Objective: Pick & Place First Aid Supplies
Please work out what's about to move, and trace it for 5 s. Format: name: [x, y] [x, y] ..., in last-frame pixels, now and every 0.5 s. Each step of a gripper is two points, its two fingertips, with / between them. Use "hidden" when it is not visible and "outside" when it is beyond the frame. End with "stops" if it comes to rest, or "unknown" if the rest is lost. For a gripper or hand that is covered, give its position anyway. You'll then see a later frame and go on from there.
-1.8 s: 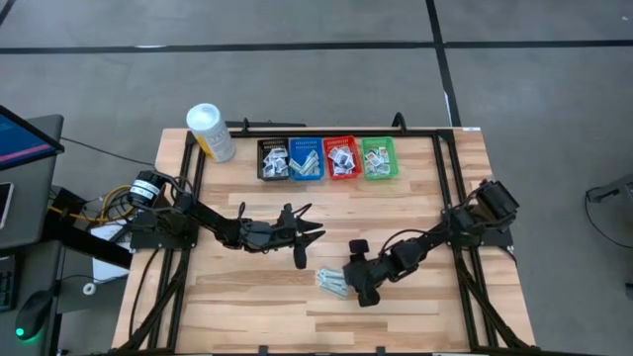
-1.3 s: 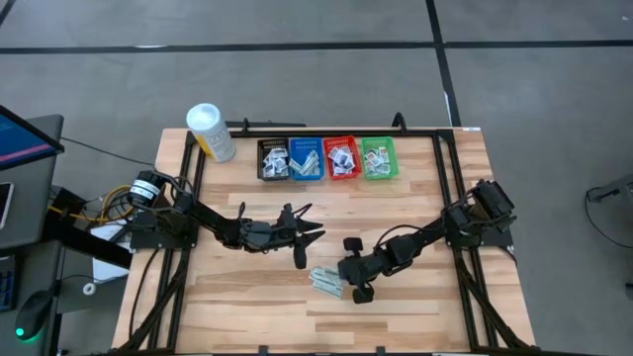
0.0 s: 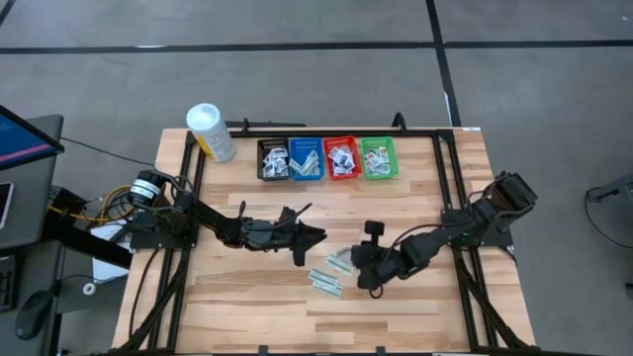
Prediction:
wrapped adhesive bandage: [346, 253] [338, 235] [333, 223] [328, 224] [325, 228] [325, 226] [325, 225] [322, 221] [314, 189] [305, 158] [304, 158]
robot's left gripper: [325, 232]/[326, 236] [323, 224]/[325, 228] [321, 220]/[323, 224] [320, 220]/[323, 224] [320, 220]/[322, 224] [320, 221]/[322, 223] [321, 222]/[321, 222] [320, 220]/[320, 220] [310, 191]/[311, 192] [303, 151]/[304, 151] [300, 145]/[302, 145]
robot's right gripper: [352, 250]/[352, 250] [344, 232]/[344, 232] [340, 222]/[340, 222] [335, 224]/[335, 224] [331, 229]/[331, 229] [331, 228]/[331, 228] [331, 229]/[331, 228] [335, 234]/[338, 223] [343, 250]/[347, 235] [346, 259]/[349, 245] [347, 263]/[350, 250]

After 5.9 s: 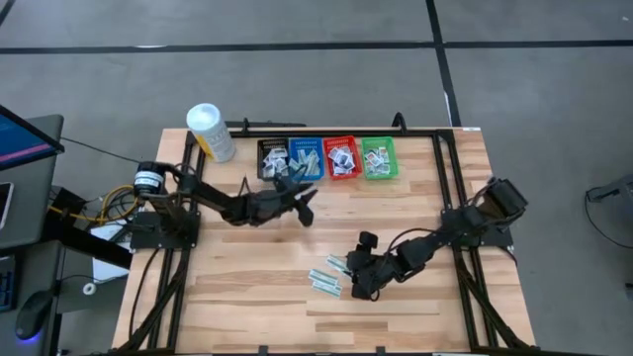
wrapped adhesive bandage: [339, 265] [341, 262] [343, 259] [344, 257] [344, 254] [344, 253] [346, 251] [348, 249] [349, 251] stops
robot's left gripper: [313, 183]/[317, 188] [317, 197]/[321, 202] [318, 199]/[321, 205] [324, 211]/[326, 215] [333, 222]/[335, 226] [349, 234]/[350, 238] [347, 241]/[348, 245] stops
robot's right gripper: [345, 271]/[347, 257] [343, 267]/[345, 256] [346, 261]/[346, 260] [348, 258]/[348, 257] [348, 255]/[348, 255] [350, 255]/[350, 255] [351, 252]/[351, 252] [352, 250]/[352, 250] [351, 254]/[353, 250] [353, 261]/[357, 246] [357, 264]/[361, 248]

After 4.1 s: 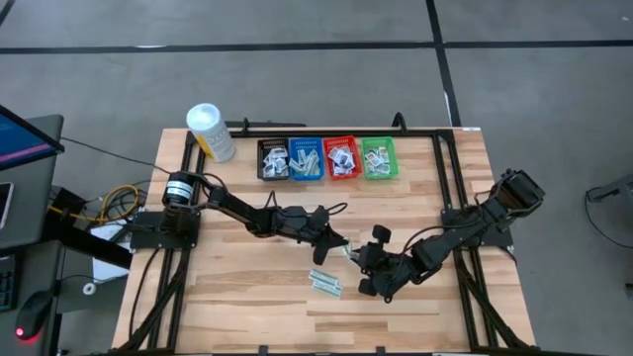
wrapped adhesive bandage: [349, 251] [351, 254] [346, 245] [325, 193] [308, 152] [310, 156] stops
robot's left gripper: [348, 243]/[348, 243] [348, 243]/[348, 243] [348, 239]/[348, 239] [315, 162]/[315, 162] [305, 144]/[305, 144] [306, 149]/[307, 149] [311, 158]/[315, 161] [329, 209]/[331, 213] [327, 253]/[328, 258] stops
robot's right gripper: [351, 257]/[353, 251] [355, 262]/[360, 246] [357, 264]/[361, 248] [355, 265]/[359, 249] [353, 266]/[357, 249] [353, 266]/[357, 250] [352, 266]/[357, 250] [346, 271]/[350, 253] [334, 286]/[335, 269] [332, 284]/[332, 268] [333, 281]/[333, 276]

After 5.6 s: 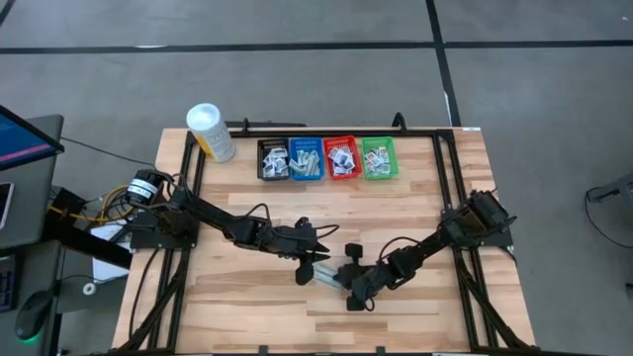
robot's left gripper: [329, 251]/[329, 256] [329, 251]/[329, 256] [328, 254]/[328, 260] [326, 269]/[324, 278] [330, 271]/[327, 282] [330, 269]/[328, 278] [330, 270]/[328, 277] [330, 271]/[328, 276] stops
robot's right gripper: [334, 279]/[334, 279] [340, 278]/[340, 278] [343, 278]/[343, 278] [343, 278]/[343, 278] [343, 278]/[343, 278] [342, 279]/[342, 279] [342, 280]/[342, 280] [342, 282]/[342, 282] [341, 284]/[341, 284] stops

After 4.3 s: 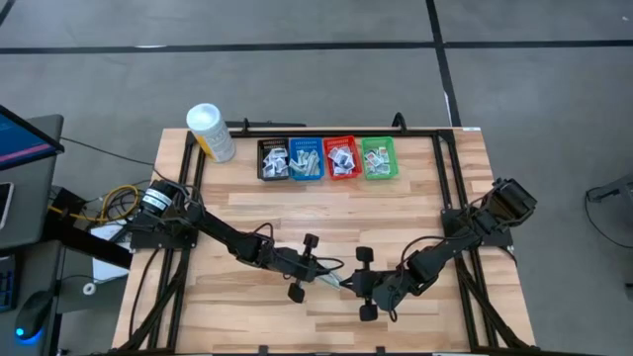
wrapped adhesive bandage: [330, 276] [330, 276] [328, 270] [314, 236] [304, 197] [309, 153] [308, 159] stops
wrapped adhesive bandage: [329, 279] [329, 279] [329, 279] [329, 279] [329, 279] [329, 279] [329, 279] [329, 279] [326, 278] [330, 274] [342, 264]
robot's left gripper: [330, 272]/[329, 272] [330, 271]/[329, 272] [330, 271]/[329, 272] [330, 255]/[330, 256] [314, 183]/[315, 183] [305, 155]/[305, 155] [305, 158]/[309, 161] [307, 173]/[310, 178] [316, 189]/[319, 195] stops
robot's right gripper: [341, 284]/[341, 284] [342, 287]/[342, 284] [348, 283]/[348, 272] [350, 280]/[350, 271] [349, 280]/[349, 272] [348, 281]/[348, 273] [346, 282]/[346, 274] [343, 285]/[343, 276] [335, 283]/[335, 275] [341, 275]/[341, 272] [347, 266]/[347, 266]

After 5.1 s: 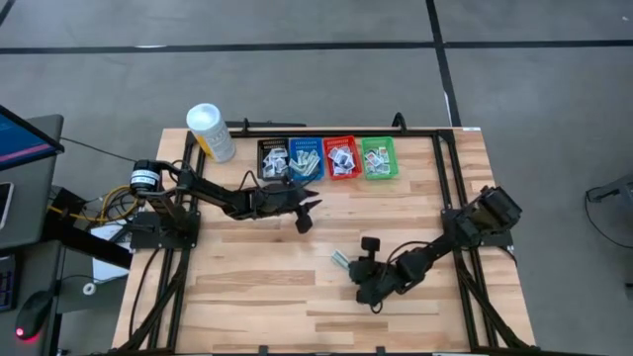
wrapped adhesive bandage: [344, 262] [346, 260] [345, 259] [342, 260] [340, 256] [338, 246] stops
robot's left gripper: [318, 194]/[321, 200] [322, 219]/[323, 223] [331, 228]/[330, 232] [332, 228]/[332, 232] [332, 233]/[332, 237] [332, 233]/[332, 237] [333, 228]/[333, 233] [333, 232]/[333, 237] stops
robot's right gripper: [350, 265]/[350, 265] [352, 263]/[352, 263] [351, 261]/[351, 261] [346, 263]/[346, 263] [345, 258]/[345, 258] [342, 245]/[342, 245] [342, 242]/[342, 242] [342, 242]/[342, 242] [342, 243]/[342, 243] [341, 251]/[342, 249] [341, 259]/[344, 248]

